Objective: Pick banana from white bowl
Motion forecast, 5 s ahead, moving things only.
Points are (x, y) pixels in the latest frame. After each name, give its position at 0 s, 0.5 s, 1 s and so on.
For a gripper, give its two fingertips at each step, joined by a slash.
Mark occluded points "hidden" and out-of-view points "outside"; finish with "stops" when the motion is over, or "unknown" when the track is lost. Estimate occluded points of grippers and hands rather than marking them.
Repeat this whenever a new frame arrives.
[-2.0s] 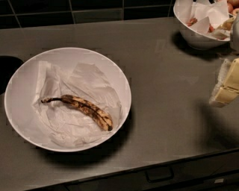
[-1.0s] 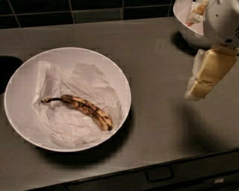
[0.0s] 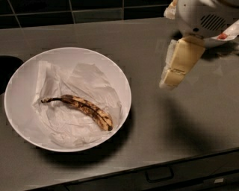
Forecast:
robot gripper with yellow fingers: (165, 87)/(167, 15) (146, 83)/(146, 21) (132, 86)/(133, 26) (118, 90)/(123, 30) (103, 97)/(112, 40) (100, 101)/(110, 46) (93, 106)/(105, 50) (77, 118)/(90, 59) (59, 131)/(74, 68) (59, 137)/(74, 76) (61, 138)/(76, 81)

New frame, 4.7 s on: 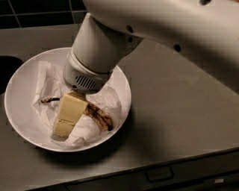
overripe banana: (84, 107) (84, 107) (84, 107) (84, 107) (84, 107) (84, 107) (84, 107) (84, 107) (83, 110) (80, 113) (81, 113)
large white bowl: (68, 100) (68, 100) (68, 100) (68, 100) (68, 100) (68, 100) (68, 100) (68, 100) (67, 101) (65, 104) (64, 105)
crumpled white paper liner: (77, 104) (77, 104) (77, 104) (77, 104) (77, 104) (77, 104) (77, 104) (77, 104) (75, 106) (72, 110) (72, 110)
robot gripper with yellow fingers: (59, 139)/(74, 79) (62, 138)/(78, 81) (68, 132)/(81, 87) (73, 127)/(83, 93) (74, 129)/(84, 94) (75, 130)/(85, 94) (77, 131)/(86, 94) (77, 131)/(86, 95) (79, 127)/(86, 99) (81, 121)/(86, 107) (83, 117)/(86, 109)

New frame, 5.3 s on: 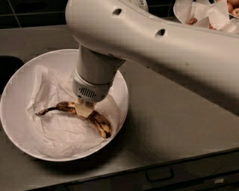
overripe banana: (83, 113) (84, 113) (80, 118) (80, 118) (80, 118) (80, 118) (80, 118) (80, 118) (80, 118) (81, 117) (83, 116)
crumpled white paper liner: (73, 110) (74, 107) (72, 111) (72, 111) (72, 111) (72, 111) (72, 111) (72, 111) (72, 111) (73, 109) (75, 106)
robot gripper with yellow fingers: (84, 116)/(86, 109) (86, 111)/(88, 106) (87, 107)/(88, 104) (87, 107)/(88, 104) (81, 114)/(86, 99) (74, 121)/(83, 93) (70, 123)/(79, 91) (73, 119)/(78, 99) (74, 125)/(81, 101) (76, 129)/(83, 103) (79, 131)/(86, 104)

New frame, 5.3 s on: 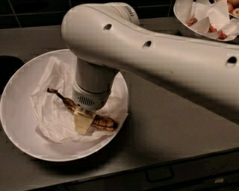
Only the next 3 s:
overripe banana: (85, 115) (85, 114) (85, 115) (86, 112) (89, 107) (92, 98) (97, 86)
crumpled white paper liner: (77, 103) (78, 102) (78, 105) (78, 102) (77, 102) (76, 104) (75, 108)
robot gripper with yellow fingers: (81, 133)/(88, 105) (81, 132)/(88, 105) (84, 126)/(89, 111) (85, 123)/(89, 109) (88, 118)/(92, 103) (91, 109)/(95, 94) (96, 98)/(100, 82)

